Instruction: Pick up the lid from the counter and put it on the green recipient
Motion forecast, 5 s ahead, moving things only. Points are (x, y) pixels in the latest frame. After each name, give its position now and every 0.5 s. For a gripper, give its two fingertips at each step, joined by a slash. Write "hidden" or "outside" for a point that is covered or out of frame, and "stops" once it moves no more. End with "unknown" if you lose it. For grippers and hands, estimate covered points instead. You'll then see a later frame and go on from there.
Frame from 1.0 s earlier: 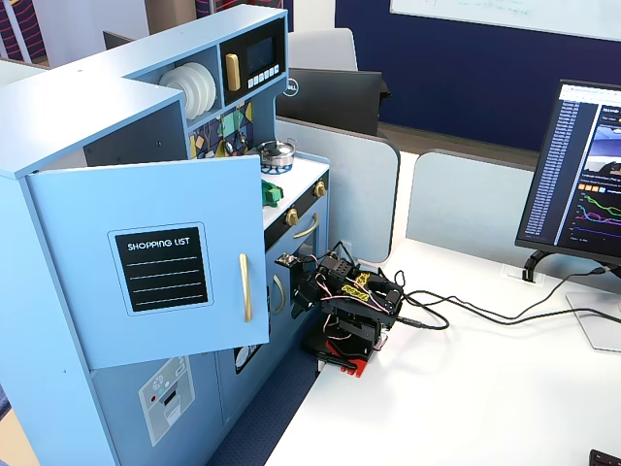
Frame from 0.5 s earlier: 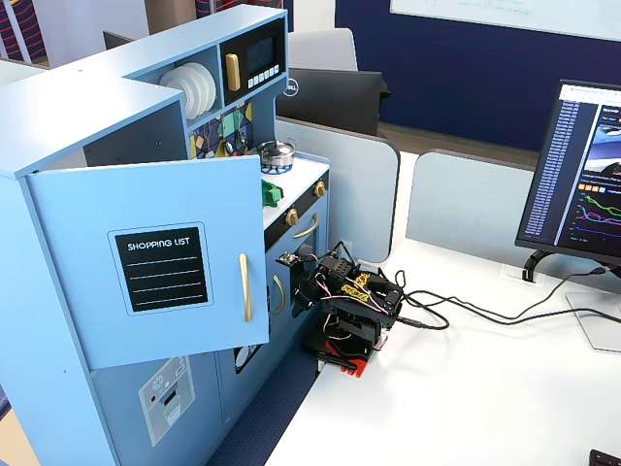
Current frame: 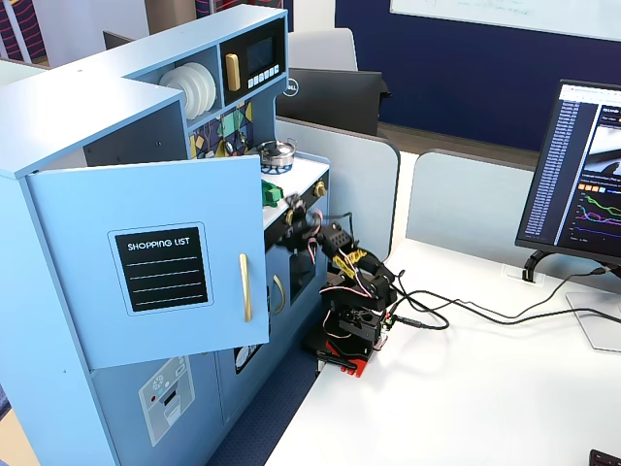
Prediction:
black robot gripper: (276, 246)/(277, 242) (268, 210)/(270, 206) (263, 202)/(269, 197) (258, 201)/(269, 194) (256, 198)/(265, 191) (250, 190)/(258, 184) (242, 181)/(250, 175) (237, 179)/(245, 173) (234, 183)/(241, 177) stops

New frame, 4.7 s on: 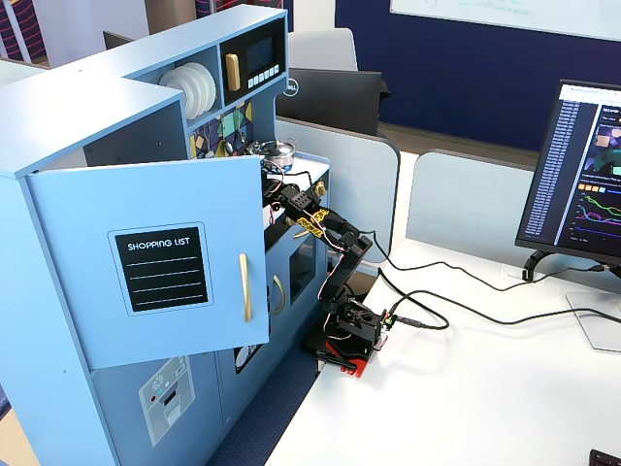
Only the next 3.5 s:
black robot gripper: (229, 188)/(237, 182) (231, 183)/(242, 174) (233, 179)/(246, 167) (258, 210)/(269, 196) (277, 262)/(283, 253) (295, 318)/(297, 316) stops

